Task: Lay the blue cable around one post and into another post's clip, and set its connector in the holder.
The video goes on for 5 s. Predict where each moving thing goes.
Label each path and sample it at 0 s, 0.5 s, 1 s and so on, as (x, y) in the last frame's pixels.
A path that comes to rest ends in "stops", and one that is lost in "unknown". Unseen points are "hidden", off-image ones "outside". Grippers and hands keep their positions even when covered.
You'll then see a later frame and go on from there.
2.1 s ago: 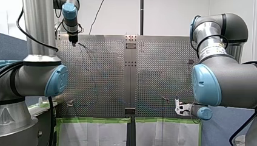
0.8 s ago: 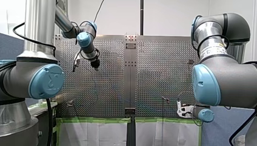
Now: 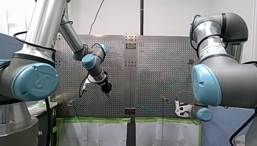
robot's left gripper: (110, 92) (117, 99) (130, 100) (136, 100) (139, 99) (141, 99) (138, 112) (136, 120) (138, 109) (137, 104) (136, 105)
robot's right gripper: (183, 107) (183, 109) (182, 103) (181, 103) stops

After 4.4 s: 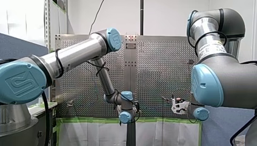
blue cable: (120, 99) (120, 99) (120, 99) (120, 99) (121, 98) (123, 97) (124, 96) stops
robot's left gripper: (137, 105) (136, 105) (136, 104) (137, 104) (138, 104) (147, 107) (150, 107) (150, 106) (150, 106) (149, 105) (146, 103)
robot's right gripper: (179, 102) (179, 102) (179, 102) (179, 102) (182, 102) (186, 101) (191, 99) (191, 97) (191, 101) stops

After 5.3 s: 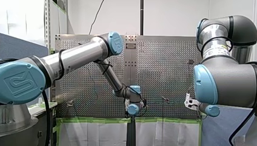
robot's left gripper: (144, 101) (143, 100) (142, 100) (141, 98) (141, 99) (143, 100) (150, 104) (161, 103) (163, 101) stops
robot's right gripper: (191, 102) (191, 100) (190, 105) (190, 104) (190, 103) (189, 103) (188, 103) (187, 103) stops

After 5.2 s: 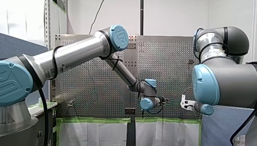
robot's left gripper: (163, 101) (162, 104) (159, 105) (159, 105) (160, 105) (155, 106) (153, 106) stops
robot's right gripper: (186, 103) (185, 103) (185, 103) (185, 103) (185, 105) (187, 103) (189, 97) (190, 93) (188, 95) (188, 96) (191, 99)

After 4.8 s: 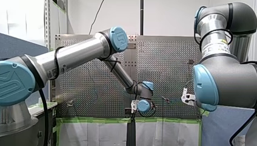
robot's left gripper: (151, 106) (151, 106) (149, 106) (149, 105) (149, 103) (149, 103) (147, 106) (147, 107) (148, 102) stops
robot's right gripper: (189, 98) (190, 104) (190, 104) (190, 99) (190, 93) (190, 94) (192, 94) (192, 94) (188, 93) stops

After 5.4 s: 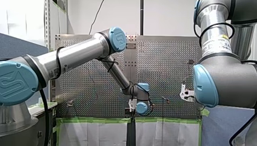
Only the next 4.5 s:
robot's left gripper: (148, 101) (148, 102) (148, 102) (149, 102) (151, 102) (155, 103) (154, 102) stops
robot's right gripper: (188, 93) (188, 93) (188, 93) (188, 93) (190, 93) (190, 94) (193, 94) (191, 98) stops

